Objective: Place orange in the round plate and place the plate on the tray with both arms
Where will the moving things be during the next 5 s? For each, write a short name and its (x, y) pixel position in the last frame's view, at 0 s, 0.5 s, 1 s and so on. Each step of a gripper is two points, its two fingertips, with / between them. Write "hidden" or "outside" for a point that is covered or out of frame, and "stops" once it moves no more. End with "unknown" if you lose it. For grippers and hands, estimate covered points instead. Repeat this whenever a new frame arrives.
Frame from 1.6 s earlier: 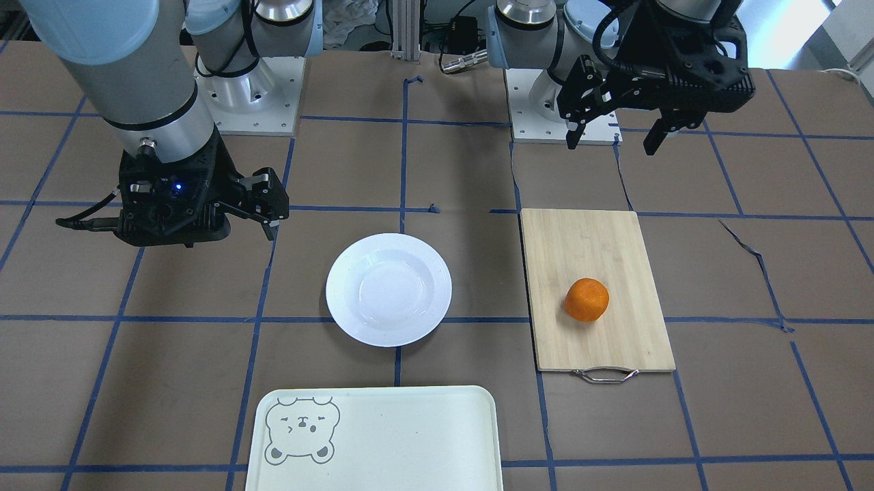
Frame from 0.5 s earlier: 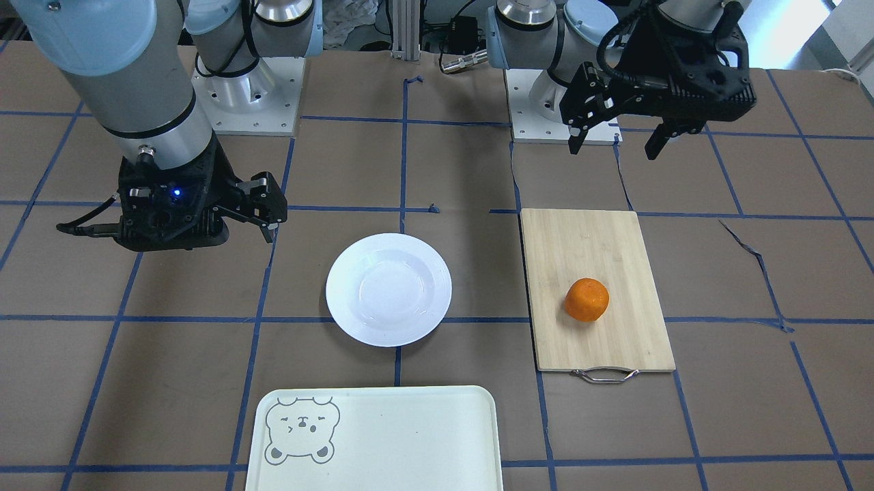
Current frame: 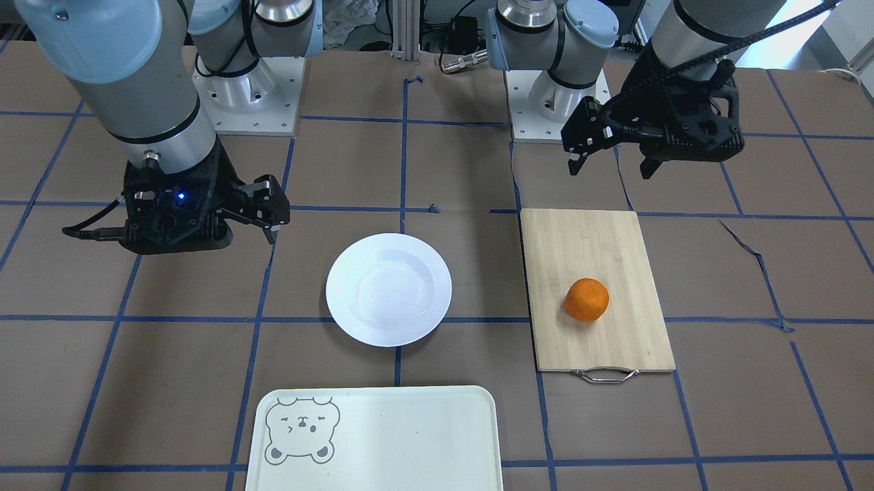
orange: (586, 299) (586, 299) (586, 299) (586, 299) (586, 299) (585, 299) (583, 300) (501, 295) (417, 289) (397, 289) (394, 289)
robot's left gripper: (641, 170)/(575, 168) (634, 183)/(570, 181) (637, 228)/(576, 226) (621, 264)/(567, 262) (619, 286)/(568, 285) (610, 298)/(562, 296) (603, 299)/(564, 298) (516, 290)/(476, 289) (427, 284)/(389, 289) (417, 278)/(378, 283) (471, 286)/(421, 291)

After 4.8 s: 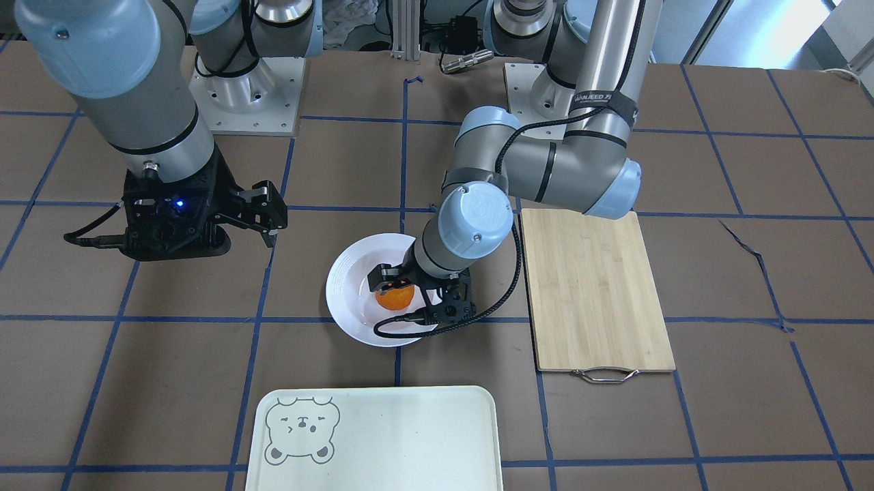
orange: (395, 289) (394, 288) (394, 287) (393, 286) (393, 286) (393, 286) (393, 286) (395, 287) (400, 290) (398, 301) (378, 343)
white round plate: (389, 289) (389, 289) (389, 289) (389, 289) (389, 289) (389, 289) (389, 289) (390, 289) (393, 290) (392, 296) (379, 328)
robot's left gripper: (433, 280)/(385, 287) (537, 263)/(482, 263) (585, 210)/(522, 207) (592, 197)/(523, 195) (590, 187)/(522, 188) stops
robot's right gripper: (268, 242)/(197, 248) (269, 247)/(199, 253) (287, 275)/(226, 282) (330, 285)/(283, 294) (352, 286)/(312, 295) (361, 286)/(324, 294) (369, 280)/(334, 287) (371, 275)/(338, 281) (369, 278)/(344, 280) (359, 285)/(356, 285) (344, 312)/(341, 312)

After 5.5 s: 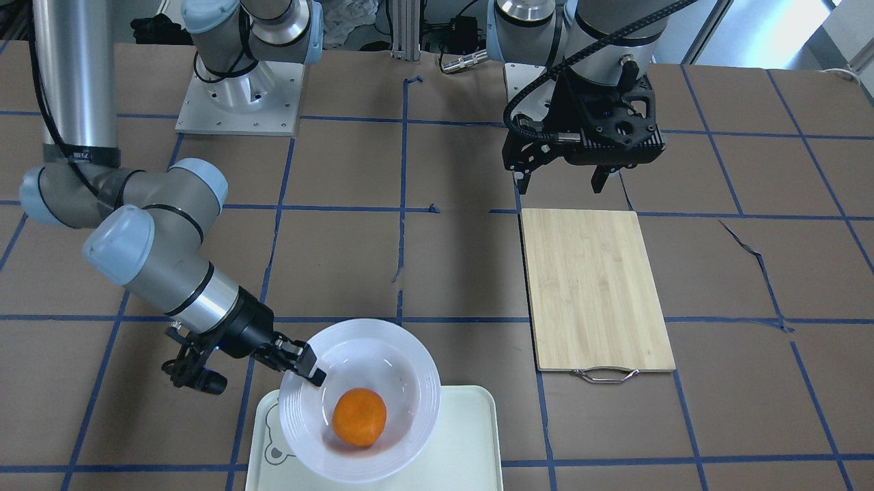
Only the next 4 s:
orange: (359, 416) (356, 449) (355, 478) (373, 475) (373, 464) (373, 453) (373, 442) stops
white round plate: (359, 400) (357, 426) (356, 450) (374, 445) (378, 446) (381, 447) stops
robot's left gripper: (592, 185)/(525, 188) (590, 190)/(523, 192) (594, 187)/(527, 190) (604, 181)/(537, 185) (610, 181)/(543, 186) stops
robot's right gripper: (322, 378)/(319, 378) (305, 443)/(302, 442) (320, 441)/(317, 439) (334, 436)/(331, 435) (339, 436)/(327, 432) (321, 455)/(299, 449) (273, 454)/(243, 448) (243, 360)/(204, 354) (247, 247)/(196, 242)

